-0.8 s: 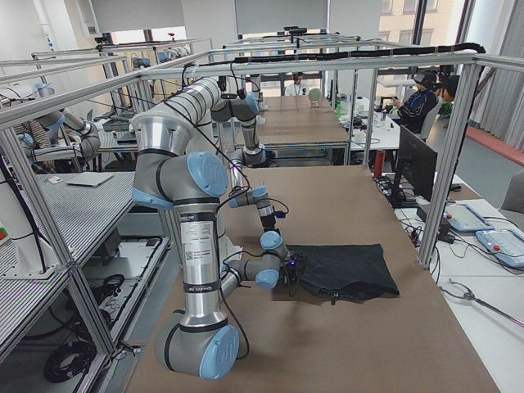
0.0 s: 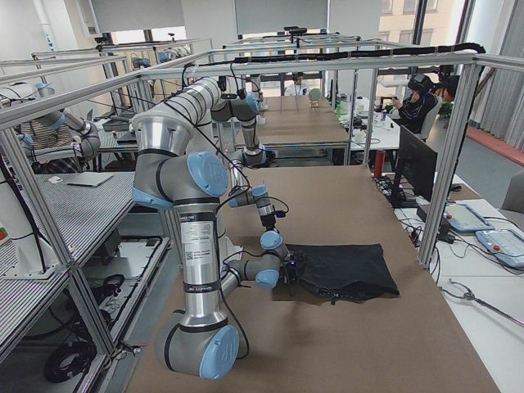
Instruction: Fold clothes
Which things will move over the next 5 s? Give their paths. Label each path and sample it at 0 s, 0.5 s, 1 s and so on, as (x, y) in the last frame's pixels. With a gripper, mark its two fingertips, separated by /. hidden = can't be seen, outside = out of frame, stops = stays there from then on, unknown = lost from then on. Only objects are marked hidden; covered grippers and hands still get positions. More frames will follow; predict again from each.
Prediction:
black garment: (339, 271) (335, 270) (328, 269) (320, 269) (321, 269) (325, 271) stops
left gripper: (273, 243)/(277, 242) (275, 236)/(278, 234) (285, 225)/(288, 223) (295, 213)/(298, 212) (314, 214)/(317, 212) (329, 220)/(332, 218) (336, 227)/(339, 225) (342, 233)/(346, 231) stops
right gripper: (291, 296)/(293, 294) (287, 297)/(290, 295) (288, 287)/(291, 286) (289, 278)/(292, 276) (303, 276)/(306, 274) (319, 277)/(322, 276) (329, 279)/(333, 277) (337, 279)/(340, 278) (317, 270)/(321, 268) (322, 274)/(325, 272) (335, 280)/(338, 278)

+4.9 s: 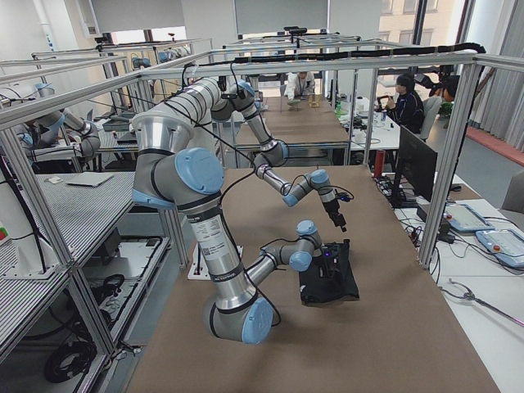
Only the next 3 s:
left gripper: (343, 233)/(346, 230) (343, 233)/(346, 230) (344, 230)/(347, 228) (345, 227)/(349, 225) (345, 220)/(349, 217) (343, 189)/(347, 188) (341, 168)/(345, 166)
right gripper: (327, 278)/(331, 277) (361, 285)/(364, 284) (369, 298)/(373, 296) (371, 312)/(375, 310) (373, 323)/(377, 321) outside outside

